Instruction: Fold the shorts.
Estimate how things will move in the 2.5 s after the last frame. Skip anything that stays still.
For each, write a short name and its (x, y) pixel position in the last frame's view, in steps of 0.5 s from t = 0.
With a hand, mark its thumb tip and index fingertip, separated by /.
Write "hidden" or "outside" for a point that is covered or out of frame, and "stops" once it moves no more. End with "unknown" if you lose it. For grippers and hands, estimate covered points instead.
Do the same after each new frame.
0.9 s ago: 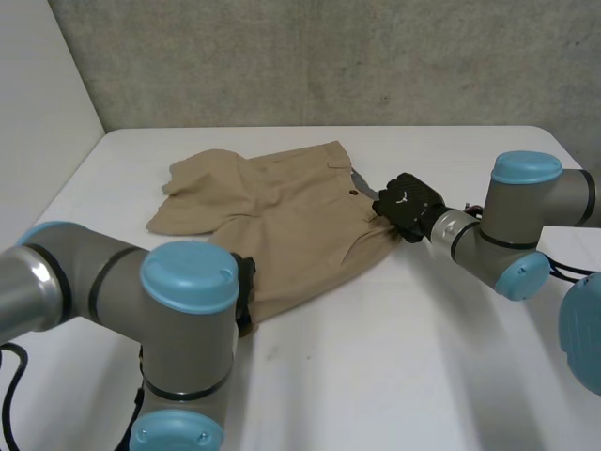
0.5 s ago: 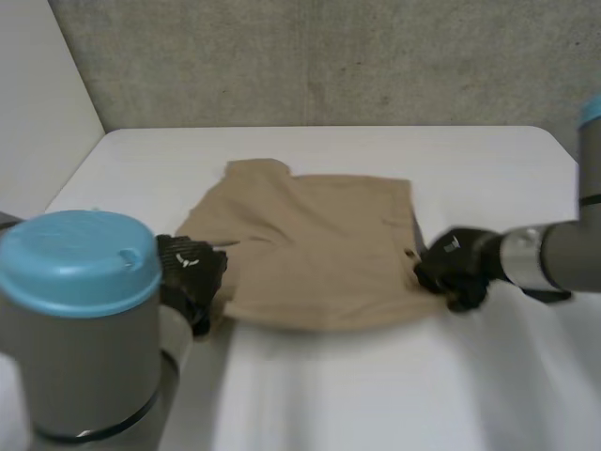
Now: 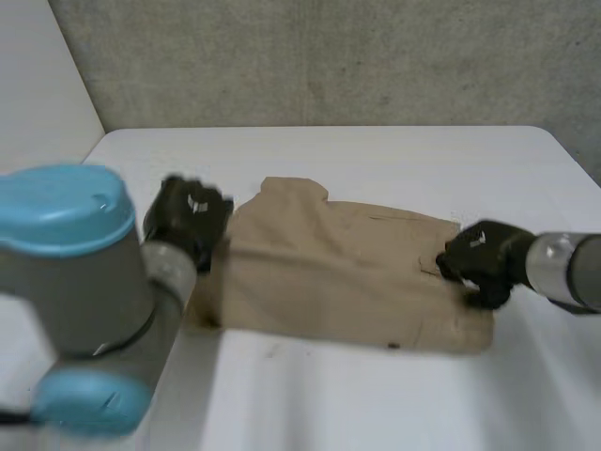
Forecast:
tan shorts: (331, 272) (335, 242) (336, 236) (351, 238) (356, 247) (358, 258)
left robot hand: (223, 238)/(230, 209) (273, 167)/(280, 126) (254, 213)/(263, 131) (236, 269)/(242, 181) (249, 251)/(255, 161) (269, 215)/(275, 122)
right robot hand: (452, 279)/(439, 261) (447, 177)/(439, 161) (448, 252)/(427, 193) (470, 261)/(460, 228) (438, 250)/(423, 205) (391, 241)/(366, 168)

